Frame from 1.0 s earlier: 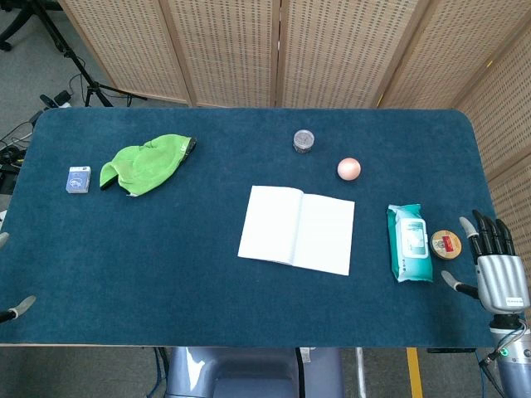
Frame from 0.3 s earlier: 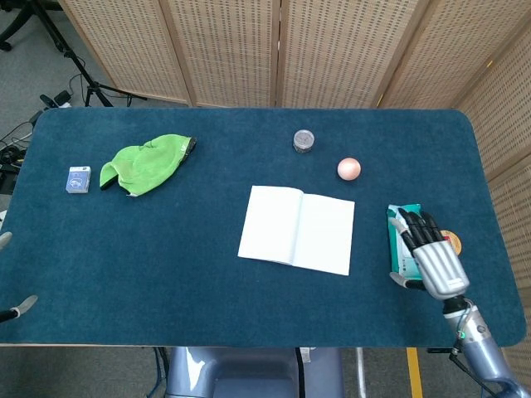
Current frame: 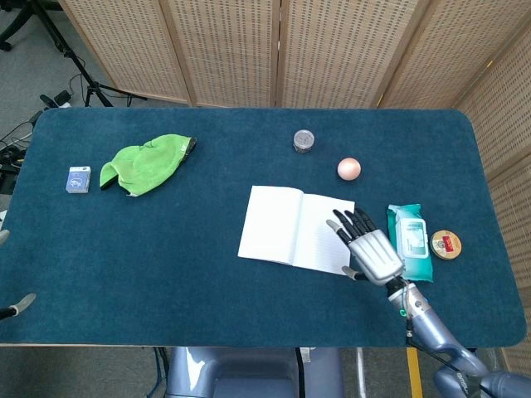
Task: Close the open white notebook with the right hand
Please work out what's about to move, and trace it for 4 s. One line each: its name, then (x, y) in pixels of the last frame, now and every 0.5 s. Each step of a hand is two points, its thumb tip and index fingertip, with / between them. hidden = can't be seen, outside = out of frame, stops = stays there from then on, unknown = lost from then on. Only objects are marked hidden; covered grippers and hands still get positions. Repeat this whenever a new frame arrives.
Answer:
white notebook: (298, 230) (298, 230) (298, 230) (298, 230) (299, 229) (302, 225) (303, 221) (318, 212) (343, 207)
left robot hand: (35, 295)/(7, 231) (29, 293)/(0, 230) (25, 294)/(0, 231) (23, 294)/(0, 231) (22, 294)/(0, 231) (23, 294)/(0, 231) (23, 295)/(0, 231) (24, 299)/(0, 235) (27, 303)/(1, 238)
right robot hand: (344, 269)/(328, 221) (285, 272)/(262, 234) (270, 272)/(246, 232) (265, 262)/(244, 228) (268, 258)/(248, 225) (273, 253)/(254, 221) (276, 251)/(260, 220) (295, 240)/(287, 206) (332, 234)/(332, 205)

